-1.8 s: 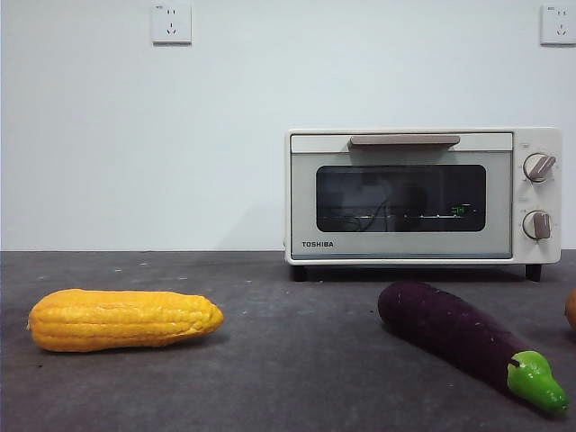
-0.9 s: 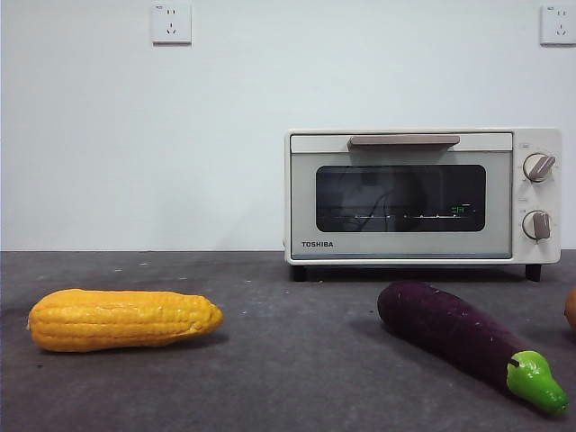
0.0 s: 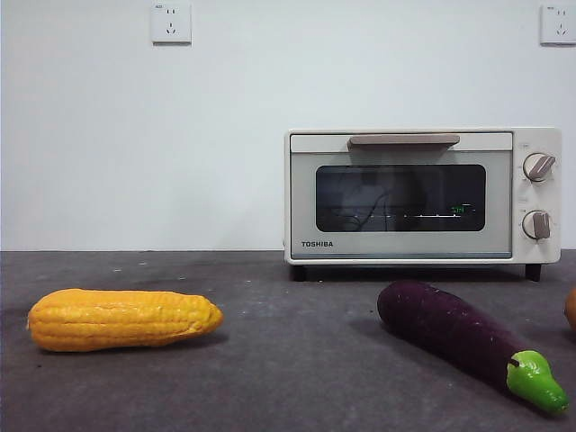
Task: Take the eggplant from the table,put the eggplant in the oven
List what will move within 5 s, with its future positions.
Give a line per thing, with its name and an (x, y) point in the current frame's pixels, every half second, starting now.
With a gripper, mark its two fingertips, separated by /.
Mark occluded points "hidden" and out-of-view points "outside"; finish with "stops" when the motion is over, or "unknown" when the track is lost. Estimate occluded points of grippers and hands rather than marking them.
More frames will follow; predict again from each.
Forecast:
oven door with glass window: (401, 196) (401, 196) (401, 196) (401, 196) (401, 196) (401, 196) (401, 196) (401, 196) (402, 196) (405, 196) (416, 211)
left gripper: outside outside (250, 12)/(253, 7) (320, 21)/(323, 15) (352, 70)/(355, 66) (358, 98)/(361, 94) (367, 121)/(370, 116) (371, 135)/(375, 130) (383, 136)/(386, 131) (401, 139)/(404, 134) (441, 154)/(444, 149)

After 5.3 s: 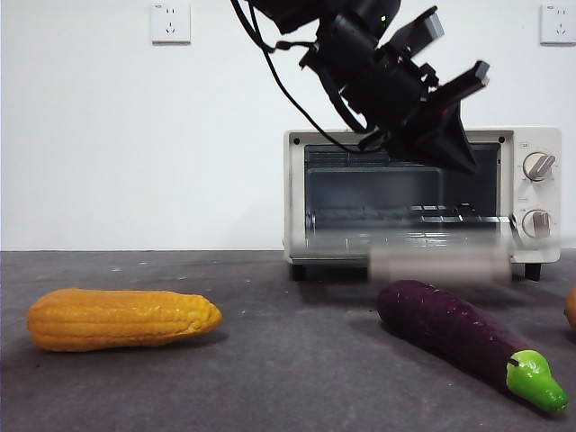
oven door with glass window: (428, 244) (433, 262) stops
right gripper: outside outside outside outside outside outside outside outside outside (457, 120)/(561, 188) (457, 316)/(562, 341)

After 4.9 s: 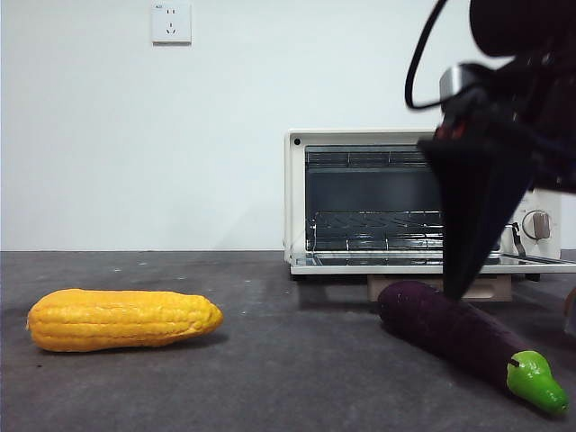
purple eggplant with green stem: (469, 344) (469, 343) (448, 293) (388, 141) (406, 188) (433, 194) (442, 206) stops
left gripper: outside outside outside outside outside outside outside outside outside (168, 30)/(174, 21) (183, 53)/(188, 45)
right gripper: (453, 299)/(568, 333) (472, 381)/(539, 372) (476, 325)/(521, 316) (394, 158)/(427, 163) (400, 202)/(428, 209) (411, 198)/(439, 209) (410, 192)/(445, 212) (425, 147)/(464, 169) (455, 47)/(500, 72) outside outside

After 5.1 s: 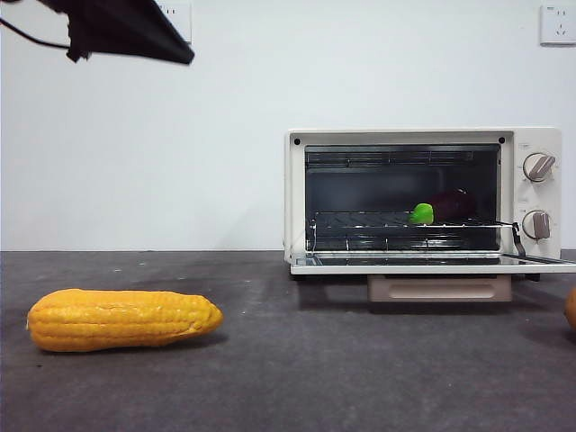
purple eggplant with green stem: (444, 207) (444, 207) (444, 207) (444, 203) (437, 196) (426, 197) (421, 201) stops
oven door with glass window: (434, 264) (434, 264) (434, 264) (432, 249) (421, 216) (407, 198) (401, 196) stops
left gripper: (189, 63)/(193, 55) (219, 189)/(223, 183) (268, 268)/(272, 262) (295, 267)/(299, 262) (307, 221)/(310, 216) (303, 186)/(306, 181) (295, 161)/(298, 156) (263, 60)/(266, 54) outside outside outside

